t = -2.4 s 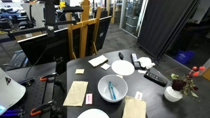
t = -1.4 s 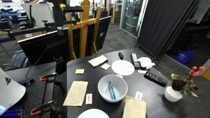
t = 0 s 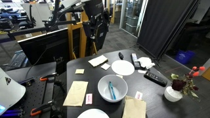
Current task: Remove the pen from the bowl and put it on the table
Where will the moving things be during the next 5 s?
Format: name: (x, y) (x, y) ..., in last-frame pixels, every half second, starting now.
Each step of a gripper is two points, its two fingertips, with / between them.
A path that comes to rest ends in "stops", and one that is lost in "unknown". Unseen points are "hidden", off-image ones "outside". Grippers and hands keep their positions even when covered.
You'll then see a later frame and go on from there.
gripper: (97, 42)/(107, 32) (99, 46)/(111, 37) (98, 49)/(113, 40) (96, 58)/(112, 52) (97, 68)/(113, 63) (100, 77)/(115, 72) (107, 79)/(122, 75) (109, 85)/(124, 81) (109, 85)/(124, 82) (107, 87)/(122, 84) (105, 89)/(119, 86)

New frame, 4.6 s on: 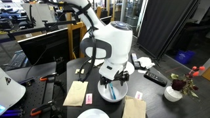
blue pen: (113, 90) (113, 90) (112, 91) (112, 91) (115, 90) (113, 82) (109, 72) (105, 61) (95, 55) (87, 55) (82, 58)
gripper: (107, 87)/(121, 85) (105, 89)/(119, 87) (106, 91)/(119, 89) (111, 92)/(117, 91) (114, 92)/(115, 91) (116, 89)/(117, 89) (116, 80)/(118, 80) (108, 66)/(109, 65) (96, 59)/(97, 58) (87, 58)/(88, 58) (82, 61)/(82, 61)

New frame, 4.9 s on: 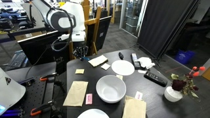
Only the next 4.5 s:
blue pen: (82, 58) (81, 59) (80, 61) (81, 61) (81, 62) (82, 62) (83, 65) stops
gripper: (82, 61)/(83, 60) (80, 63)/(81, 63) (79, 64)/(80, 63) (81, 64)/(82, 63) (81, 65)/(81, 65) (82, 65)/(82, 64) (81, 66)/(84, 62) (78, 65)/(84, 58) (72, 57)/(79, 51) (66, 47)/(75, 42)

